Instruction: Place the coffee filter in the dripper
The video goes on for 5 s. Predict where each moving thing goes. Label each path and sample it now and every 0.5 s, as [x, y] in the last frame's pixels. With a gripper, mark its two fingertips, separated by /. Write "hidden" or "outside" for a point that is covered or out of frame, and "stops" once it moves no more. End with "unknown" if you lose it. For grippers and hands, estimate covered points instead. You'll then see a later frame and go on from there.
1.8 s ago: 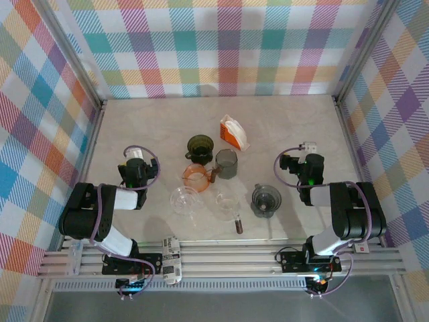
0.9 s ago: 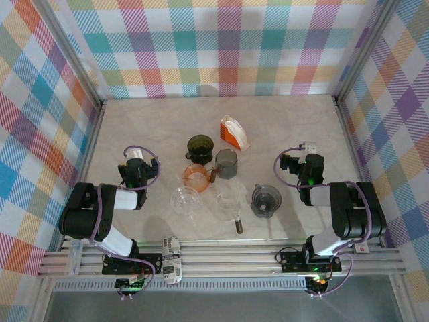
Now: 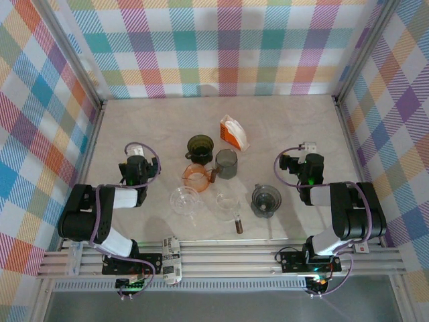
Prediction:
clear glass dripper: [185, 201] [185, 201] [185, 201] [185, 201] [185, 201] [185, 201] [185, 201] [185, 201] [184, 199] [195, 196] [215, 193]
robot's left gripper: [130, 162]/[153, 158] [118, 146]/[139, 134] [129, 148]/[141, 129] [146, 173]/[158, 156] [157, 190]/[168, 176] [162, 196]/[171, 185] [167, 201]/[175, 193] [169, 205]/[174, 201] [171, 203]/[172, 203] [174, 192]/[174, 191] [204, 188]/[205, 187]
robot's right gripper: [286, 154]/[308, 155] [288, 142]/[311, 146] [278, 145]/[298, 155] [235, 179]/[255, 179] [223, 195]/[245, 192] [214, 200]/[235, 197] [213, 196]/[235, 192] [232, 189]/[255, 187] [245, 184]/[270, 185] [257, 181]/[281, 183] [264, 180]/[288, 184]

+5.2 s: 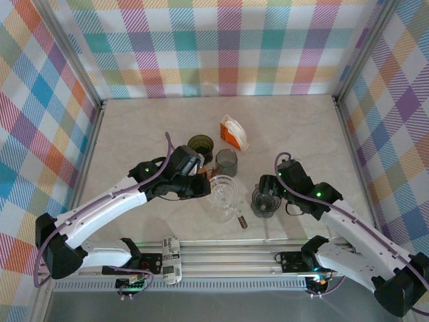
robot's left gripper: [209, 191]/[210, 191] [207, 192]/[208, 192] [208, 191]/[209, 191] [209, 190]/[210, 190] [211, 189]/[212, 189] [211, 191]/[212, 191] [201, 189]/[219, 186] [177, 175]/[202, 171] [174, 181]/[199, 179] stops
robot's right gripper: [265, 182]/[290, 185] [266, 183]/[291, 187] [266, 185]/[291, 188] [266, 186]/[291, 190] [266, 187]/[291, 190] [267, 187]/[291, 191] [265, 187]/[290, 190] [252, 158]/[275, 159] [229, 131]/[250, 128] [223, 127]/[241, 122] [222, 126]/[241, 120]

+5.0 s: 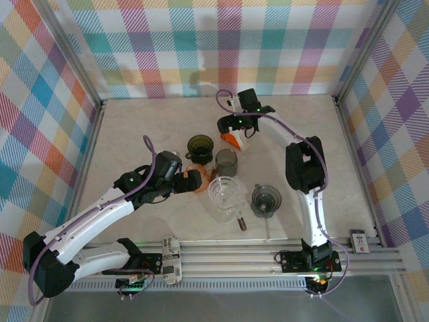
orange coffee filter box: [233, 134] [234, 135] [240, 135] [255, 136] [264, 137] stops
white paper coffee filter: [236, 131] [237, 131] [242, 132] [257, 134] [265, 135] stops
robot's right gripper: [222, 126]/[241, 120] [223, 129]/[240, 124] [229, 129]/[243, 126] [251, 138]/[265, 136] [256, 144]/[275, 143] [259, 131]/[276, 134] [259, 129]/[268, 130] [253, 130]/[260, 129] [255, 130]/[261, 129] [257, 130]/[260, 130] [259, 128]/[260, 128]

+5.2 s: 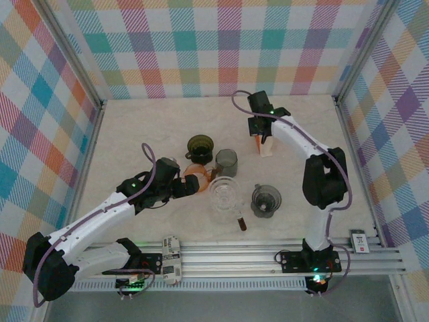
white paper coffee filter: [265, 135] [265, 135] [263, 134] [263, 133] [262, 139] [260, 152] [249, 176] [238, 189] [232, 186] [227, 186] [224, 187]
robot's left gripper: [171, 189]/[194, 183] [171, 189]/[194, 183] [173, 187]/[196, 182] [176, 189]/[199, 183] [175, 186]/[197, 180] [171, 187]/[194, 181] [173, 188]/[195, 183] [177, 190]/[197, 185] [180, 190]/[199, 185] stops
robot's right gripper: [260, 127]/[261, 126] [262, 129]/[263, 129] [262, 132]/[262, 132] [262, 129]/[263, 129] [262, 132]/[263, 132] [260, 147]/[261, 147] [253, 174]/[253, 174] [237, 179]/[238, 178] [221, 183]/[221, 183] [218, 190]/[219, 189] [212, 189]/[227, 181]

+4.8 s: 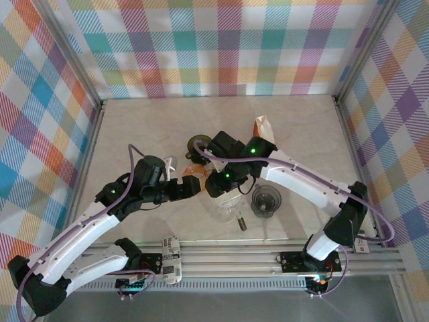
robot's left gripper: [180, 190]/[199, 186] [192, 183]/[203, 180] [203, 182]/[208, 182] [203, 183]/[209, 183] [204, 185]/[210, 184] [204, 185]/[211, 185] [204, 186]/[211, 185] [204, 186]/[211, 185] [205, 186]/[211, 185] stops
robot's right gripper: [212, 191]/[223, 185] [224, 181]/[237, 174] [238, 181]/[239, 181] [238, 182]/[238, 182] [237, 183]/[239, 181] [226, 187]/[245, 178] [229, 195]/[248, 185] [224, 191]/[244, 181] [225, 195]/[245, 186] stops

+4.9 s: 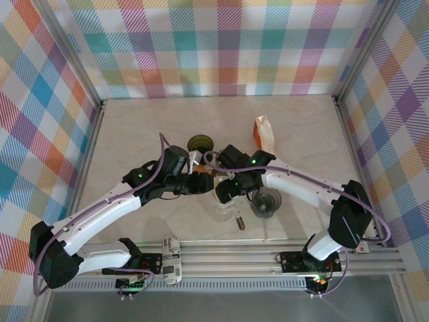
robot's right gripper: [224, 196]/[243, 187] [224, 196]/[243, 187] [224, 191]/[244, 183] [226, 194]/[246, 186] [228, 179]/[249, 171] [228, 183]/[248, 176] [228, 192]/[242, 184] [228, 190]/[247, 179] [232, 190]/[250, 180] [229, 195]/[250, 183] [223, 190]/[244, 179]

